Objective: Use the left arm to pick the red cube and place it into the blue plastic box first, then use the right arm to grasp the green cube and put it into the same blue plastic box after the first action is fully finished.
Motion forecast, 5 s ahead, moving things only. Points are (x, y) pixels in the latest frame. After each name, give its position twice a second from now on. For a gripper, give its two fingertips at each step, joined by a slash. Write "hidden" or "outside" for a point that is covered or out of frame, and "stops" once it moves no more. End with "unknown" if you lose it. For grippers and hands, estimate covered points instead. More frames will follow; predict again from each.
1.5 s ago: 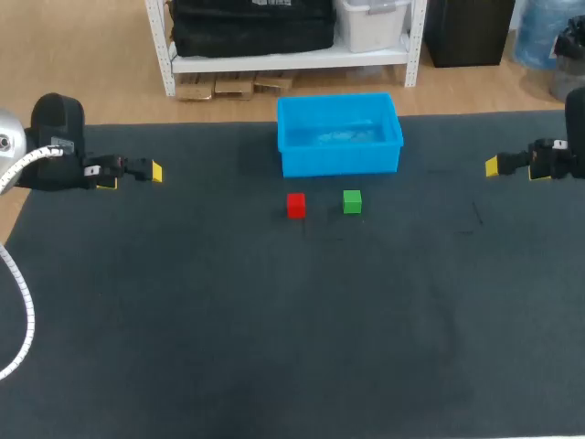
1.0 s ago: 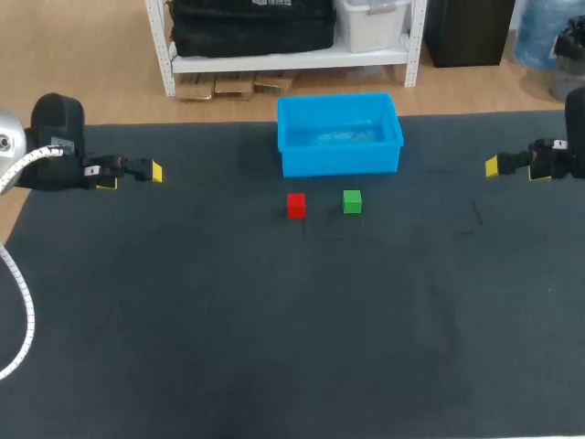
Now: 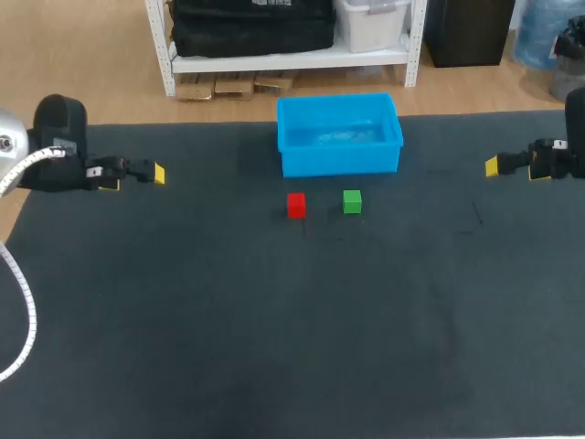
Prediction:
robot's left gripper: (117, 185)/(159, 180) (120, 188)/(162, 183) (136, 181)/(182, 176) (154, 174)/(205, 170) (170, 168)/(224, 165) (192, 168)/(246, 167) (210, 174)/(263, 172) (227, 183)/(280, 180) (238, 183)/(289, 178) (249, 188)/(299, 186) (257, 193)/(306, 191)

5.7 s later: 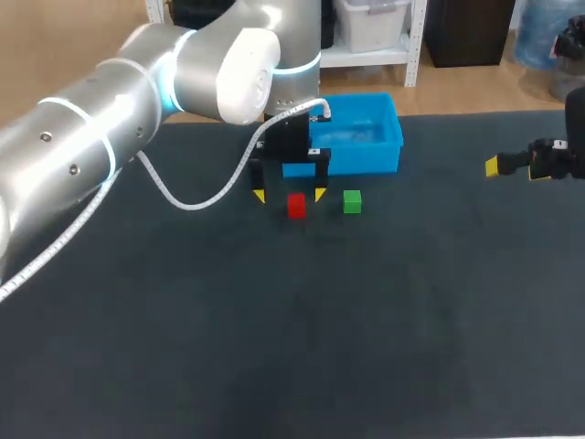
red cube: (296, 206) (296, 206) (296, 206) (296, 206) (296, 206) (295, 206) (294, 202) (292, 192) (283, 177) (272, 160) (264, 146)
robot's left gripper: (263, 199)/(311, 199) (264, 206)/(311, 206) (265, 212)/(312, 211) (264, 215)/(312, 214) (266, 214)/(311, 213) (282, 216)/(298, 216) (283, 213)/(299, 213) (281, 201)/(298, 200) (274, 188)/(291, 187) (261, 168)/(278, 168) (249, 155)/(267, 155)

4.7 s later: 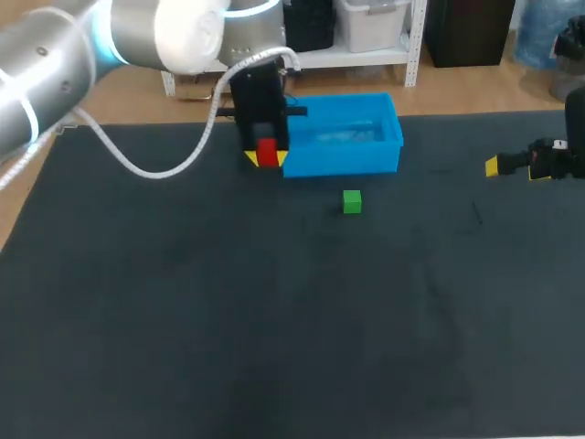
red cube: (267, 153) (263, 141) (259, 130) (270, 115) (282, 107) (287, 100) (294, 99) (300, 98) (304, 97) stops
robot's left gripper: (258, 162)/(275, 163) (247, 150)/(264, 150) (251, 138)/(269, 138) (264, 124)/(281, 124) (277, 117)/(294, 117) (283, 108)/(299, 108) (293, 106)/(308, 106) (301, 108)/(316, 108) stops

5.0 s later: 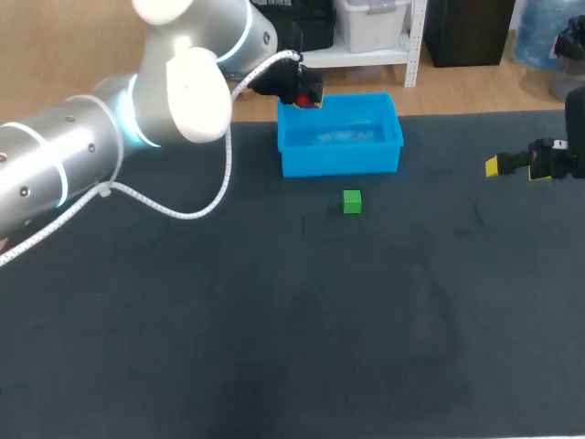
red cube: (305, 98) (317, 123) (324, 138) stops
robot's left gripper: (302, 105)/(317, 105) (291, 106)/(329, 104) (287, 106)/(330, 104) (277, 106)/(320, 106) (249, 120)/(292, 120) (225, 130)/(267, 132) (204, 137)/(245, 142) (190, 146)/(228, 153) (184, 155)/(218, 163) (182, 160)/(215, 170) (178, 162)/(212, 172)

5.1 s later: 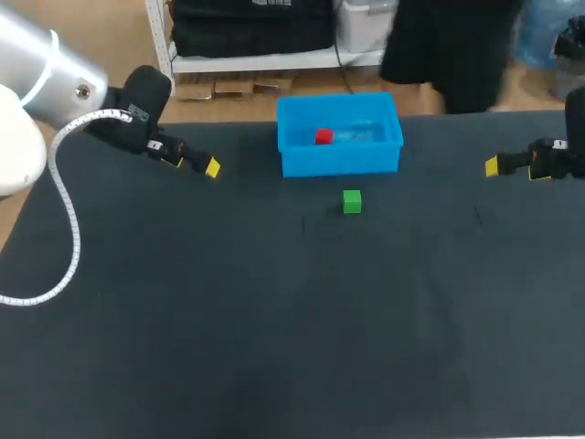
robot's right gripper: (488, 173)/(529, 176) (488, 173)/(529, 176) (487, 173)/(528, 176) (468, 168)/(510, 169) (449, 160)/(495, 160) (429, 160)/(478, 158) (409, 162)/(461, 160) (401, 171)/(454, 171) (385, 177)/(438, 174) (372, 177)/(426, 173) (359, 184)/(412, 181)

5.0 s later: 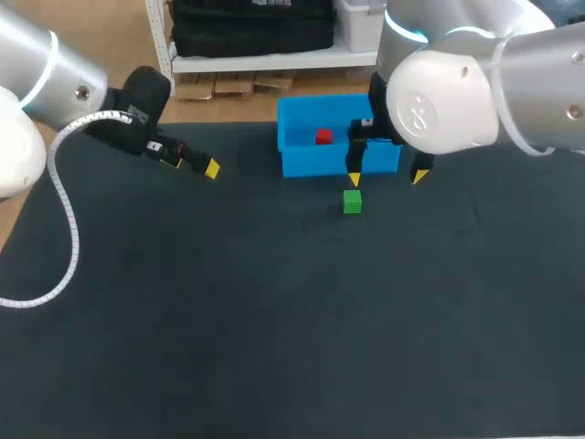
robot's right gripper: (359, 184)/(412, 181) (349, 183)/(400, 179) (338, 185)/(388, 181) (332, 186)/(381, 182) (326, 195)/(375, 191) (328, 201)/(376, 197) (328, 203)/(375, 198) (326, 207)/(374, 202) (329, 211)/(375, 205) stops

